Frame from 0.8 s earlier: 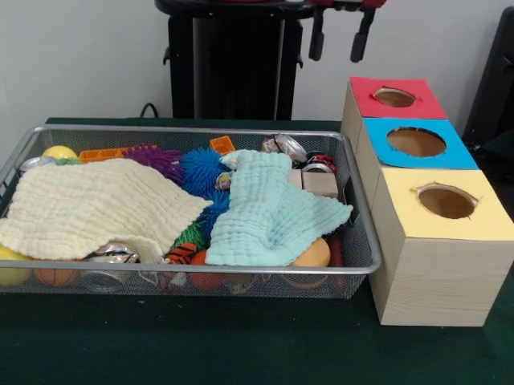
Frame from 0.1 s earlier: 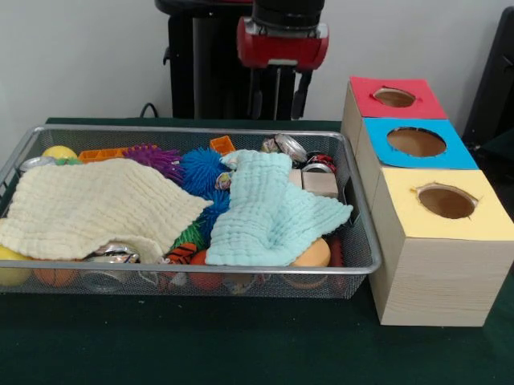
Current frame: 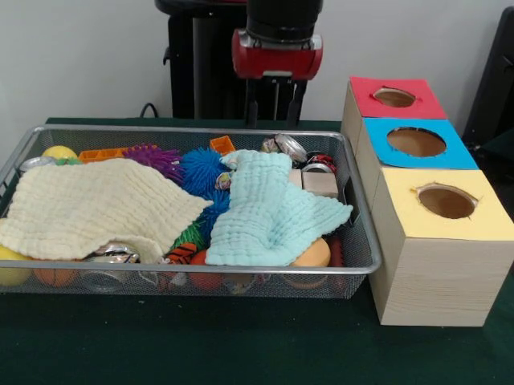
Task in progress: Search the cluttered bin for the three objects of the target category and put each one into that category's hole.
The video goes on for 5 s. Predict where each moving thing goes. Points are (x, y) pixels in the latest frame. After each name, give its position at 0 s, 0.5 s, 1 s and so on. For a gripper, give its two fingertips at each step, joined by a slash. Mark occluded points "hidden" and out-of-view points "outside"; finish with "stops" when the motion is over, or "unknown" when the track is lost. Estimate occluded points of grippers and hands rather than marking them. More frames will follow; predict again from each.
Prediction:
gripper: (282, 127)/(252, 127) (280, 156)/(251, 159) (287, 168)/(258, 172) (284, 176)/(257, 180) (286, 189)/(259, 194) (290, 195)/(264, 201) (293, 199)/(267, 205) (296, 202)/(270, 208) (281, 204)/(281, 204) (279, 202)/(279, 202) (277, 197)/(277, 197)

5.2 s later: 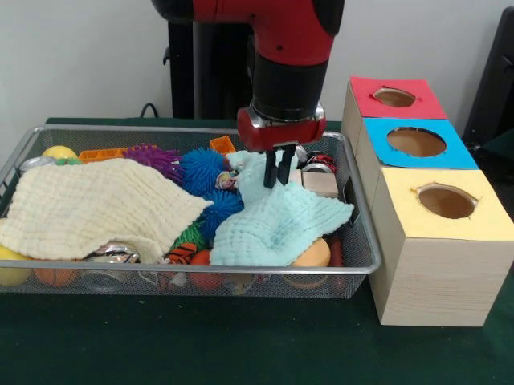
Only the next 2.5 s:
light blue cloth: (274, 211) (246, 188) (194, 172) (124, 152) (128, 163) (127, 183)
gripper: (271, 183)/(271, 183) (220, 136)/(220, 136) (163, 102)/(163, 102) (99, 81)/(99, 81) (102, 96)/(102, 96) (117, 103)/(94, 108)

